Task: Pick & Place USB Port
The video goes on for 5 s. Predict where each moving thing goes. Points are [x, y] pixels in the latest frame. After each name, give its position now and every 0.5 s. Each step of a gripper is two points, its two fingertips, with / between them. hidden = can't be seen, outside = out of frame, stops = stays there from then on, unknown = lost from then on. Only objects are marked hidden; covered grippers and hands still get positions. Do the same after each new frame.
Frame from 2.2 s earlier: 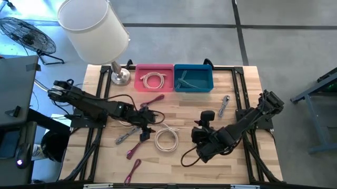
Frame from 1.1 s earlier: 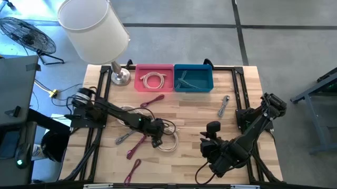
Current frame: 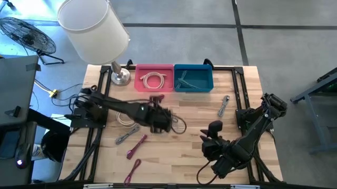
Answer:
white coiled cable: [158, 121] [157, 97] [156, 78] [155, 78] [154, 78] stops
robot's left gripper: [162, 109]/[162, 110] [155, 71]/[155, 72] [155, 61]/[155, 62] [153, 65]/[153, 66] [153, 64]/[154, 70] [158, 75]/[158, 81] [156, 88]/[156, 93] [149, 97]/[149, 102] [151, 97]/[151, 102] [151, 95]/[151, 103] [151, 98]/[151, 106]
robot's right gripper: [201, 135]/[201, 130] [203, 132]/[203, 127] [204, 128]/[205, 123] [203, 125]/[204, 120] [203, 125]/[204, 120] [204, 125]/[205, 120] [204, 124]/[205, 119] [205, 127]/[206, 122] [205, 127]/[206, 123] [205, 129]/[206, 124] [205, 130]/[206, 125]

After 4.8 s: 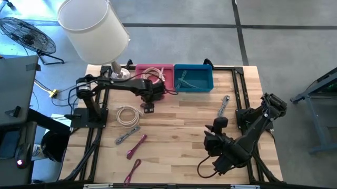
maroon bundled cable: [152, 101] [152, 103] [155, 104] [165, 104] [176, 114] [179, 120] [177, 124] [177, 126] [183, 119] [188, 112] hidden
robot's left gripper: [151, 97]/[151, 105] [150, 100]/[149, 105] [151, 102]/[151, 103] [163, 100]/[163, 101] [176, 112]/[176, 113] [179, 117]/[178, 118] [178, 122]/[178, 122] [177, 123]/[177, 123] [178, 115]/[177, 120] [165, 98]/[165, 106] [163, 102]/[162, 110]
robot's right gripper: [205, 130]/[206, 125] [205, 130]/[206, 125] [205, 130]/[206, 125] [204, 127]/[207, 122] [199, 128]/[202, 123] [189, 128]/[192, 120] [175, 128]/[177, 119] [172, 126]/[172, 123] [174, 122]/[174, 121] [190, 94]/[190, 94] [191, 66]/[191, 65]

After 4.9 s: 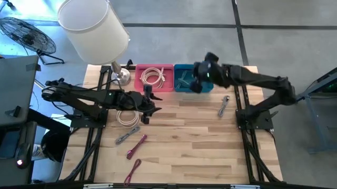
robot's left gripper: [163, 100]/[162, 107] [162, 103]/[160, 110] [161, 102]/[159, 109] [160, 101]/[159, 109] [159, 102]/[158, 109] [154, 102]/[153, 109] [151, 104]/[150, 110] stops
robot's right gripper: [192, 70]/[192, 69] [192, 63]/[193, 62] [190, 67]/[194, 62] [207, 85]/[211, 79] [210, 95]/[215, 90] [220, 108]/[226, 105] [219, 105]/[226, 104] [220, 107]/[227, 106] [220, 108]/[227, 107] [218, 109]/[224, 109] [221, 109]/[222, 109]

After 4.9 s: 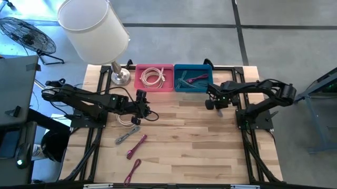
gray bundled cable: [219, 106] [221, 106] [204, 78] [200, 73] [195, 73] [194, 80] stops
white coiled cable: [129, 117] [129, 117] [129, 117] [129, 117] [129, 117] [129, 117] [129, 117] [129, 117] [129, 117] [129, 117] [132, 106]
robot's left gripper: [150, 102]/[149, 109] [150, 102]/[149, 109] [151, 102]/[150, 109] [151, 99]/[150, 105] [150, 98]/[150, 105] [150, 99]/[149, 106] [130, 106]/[129, 113] [128, 116]/[125, 122] [127, 118]/[125, 124] [128, 120]/[126, 126] [128, 116]/[128, 116]
robot's right gripper: [221, 109]/[222, 109] [222, 109]/[223, 109] [206, 85]/[207, 84] [203, 79]/[204, 78] [198, 77]/[200, 76] [191, 82]/[194, 78] [176, 105]/[176, 99] [176, 119]/[175, 113] [181, 130]/[179, 124] [182, 134]/[180, 128] [185, 140]/[183, 134]

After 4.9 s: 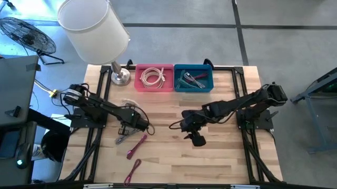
white coiled cable: [130, 111] [139, 87] [147, 74] [151, 75] [154, 76] stops
robot's left gripper: [127, 118]/[127, 119] [140, 99]/[140, 100] [148, 81]/[148, 81] [149, 79]/[149, 79] [152, 82]/[152, 85] [152, 75]/[152, 80] [152, 79]/[153, 84] [142, 78]/[142, 83] [129, 111]/[130, 116] [123, 124]/[124, 129] [128, 125]/[128, 130]
robot's right gripper: [184, 139]/[182, 132] [187, 141]/[185, 135] [191, 141]/[189, 135] [192, 142]/[190, 136] [192, 141]/[190, 135] [192, 141]/[190, 135] [192, 141]/[190, 135] [193, 141]/[191, 135] [195, 140]/[192, 134] [195, 142]/[193, 136] [195, 145]/[192, 139]

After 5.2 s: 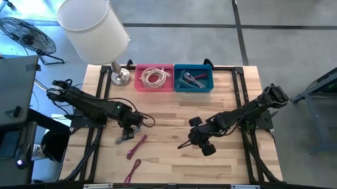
gray bundled cable: [128, 135] [128, 135] [127, 135] hidden [149, 106] [155, 108] [156, 113] [155, 115] stops
robot's left gripper: [129, 125]/[130, 132] [128, 128]/[130, 135] [127, 128]/[129, 134] [140, 122]/[140, 122] [151, 100]/[151, 101] [159, 106]/[159, 106] [159, 114]/[159, 115] [158, 115]/[158, 115] [158, 115]/[158, 115] [158, 115]/[158, 115] [158, 111]/[158, 117]
robot's right gripper: [195, 145]/[192, 139] [197, 148]/[194, 142] [198, 149]/[195, 143] [193, 139]/[191, 133] [189, 113]/[190, 108] [172, 121]/[173, 115] [167, 121]/[167, 115] [163, 120]/[162, 114] [160, 118]/[160, 111] [156, 116]/[156, 114] [157, 113]/[157, 112]

